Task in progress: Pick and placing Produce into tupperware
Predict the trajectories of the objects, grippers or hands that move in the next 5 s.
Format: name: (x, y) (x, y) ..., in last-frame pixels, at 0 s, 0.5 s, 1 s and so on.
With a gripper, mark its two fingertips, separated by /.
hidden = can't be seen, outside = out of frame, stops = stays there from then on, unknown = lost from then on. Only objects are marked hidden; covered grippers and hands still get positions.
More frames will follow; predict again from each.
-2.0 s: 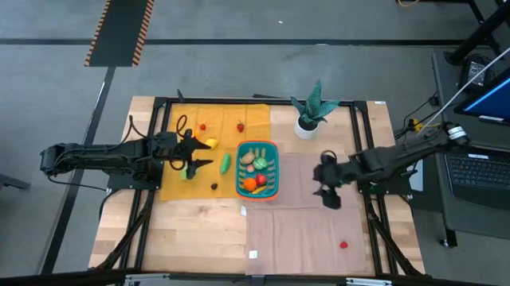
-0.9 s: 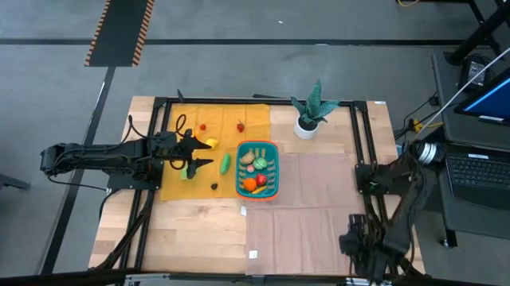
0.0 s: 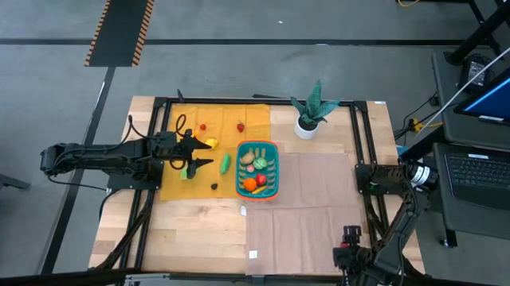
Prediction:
robot's right gripper: (345, 259)/(344, 243) (342, 254)/(344, 239) (347, 251)/(348, 236) (346, 252)/(348, 237) (345, 253)/(346, 238) (344, 253)/(346, 238) (344, 252)/(345, 240) stops

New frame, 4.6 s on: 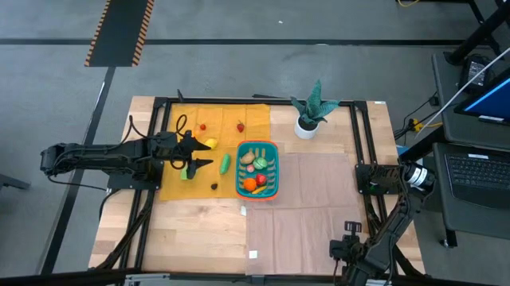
small red berry: hidden hidden hidden hidden hidden hidden hidden hidden (315, 222) (310, 215) (303, 203)
robot's right gripper: (344, 248)/(344, 244) (344, 249)/(344, 243) (344, 250)/(344, 241) (342, 249)/(342, 242) (342, 249)/(342, 243) (341, 247)/(341, 241) (342, 247)/(342, 242) (341, 245)/(342, 240) (320, 228)/(322, 223) (310, 219)/(312, 215) (303, 206)/(306, 202)

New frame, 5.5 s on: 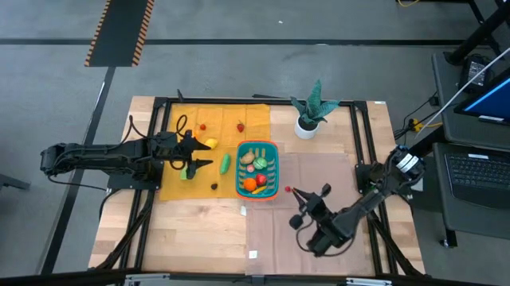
small red berry: (288, 189) (288, 171) (288, 170) hidden hidden (288, 170) (288, 170) (288, 170) hidden hidden hidden
robot's left gripper: (211, 149)/(213, 161) (210, 151)/(212, 163) (211, 155)/(211, 168) (211, 162)/(209, 175) stops
robot's right gripper: (293, 190)/(294, 189) (284, 184)/(285, 184) (282, 195)/(283, 195) (296, 167)/(296, 166) (303, 143)/(303, 143) (296, 154)/(296, 154) (293, 166)/(294, 165) (288, 172)/(295, 167) (284, 173)/(291, 169) stops

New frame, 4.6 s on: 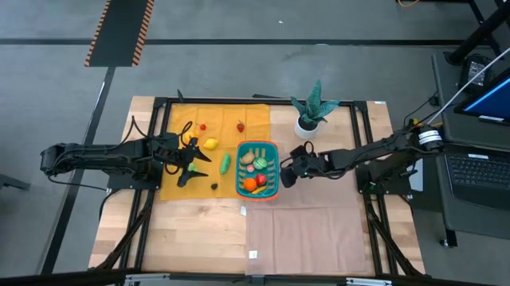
robot's right gripper: (282, 171)/(289, 166) (281, 172)/(289, 167) (280, 172)/(288, 166) (277, 171)/(284, 165) (284, 170)/(284, 170) (279, 170)/(279, 169) (280, 172)/(280, 172) (288, 165)/(288, 165) (283, 162)/(283, 162) (281, 149)/(281, 149) (285, 153)/(285, 153)

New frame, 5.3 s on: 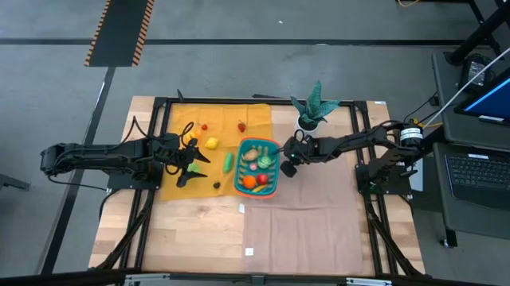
robot's right gripper: (290, 156)/(290, 156) (286, 150)/(286, 150) (299, 161)/(299, 161) (298, 163)/(298, 163) (297, 164)/(298, 164) (294, 162)/(294, 162) (291, 166)/(293, 162) (292, 161)/(296, 151) (292, 160)/(293, 152) (289, 158)/(290, 150) (292, 161)/(292, 153)

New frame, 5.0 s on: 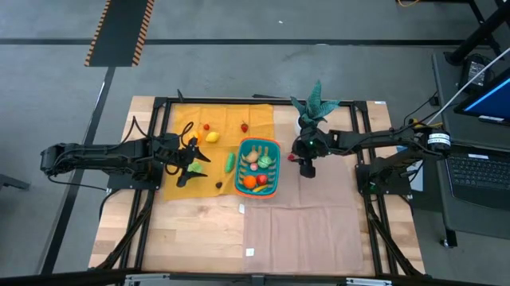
small red berry: (291, 157) (291, 157) (291, 157) (291, 158) (291, 159) (291, 158) (289, 153) (287, 147) (287, 137) (281, 139) (271, 157)
robot's right gripper: (292, 161)/(292, 153) (291, 161)/(291, 153) (292, 160)/(292, 152) (292, 162)/(292, 154) (291, 162)/(291, 154) (291, 161)/(291, 156) (289, 159)/(289, 154) (287, 151)/(287, 146) (286, 139)/(287, 134) (280, 141)/(280, 137) (273, 158)/(272, 154)

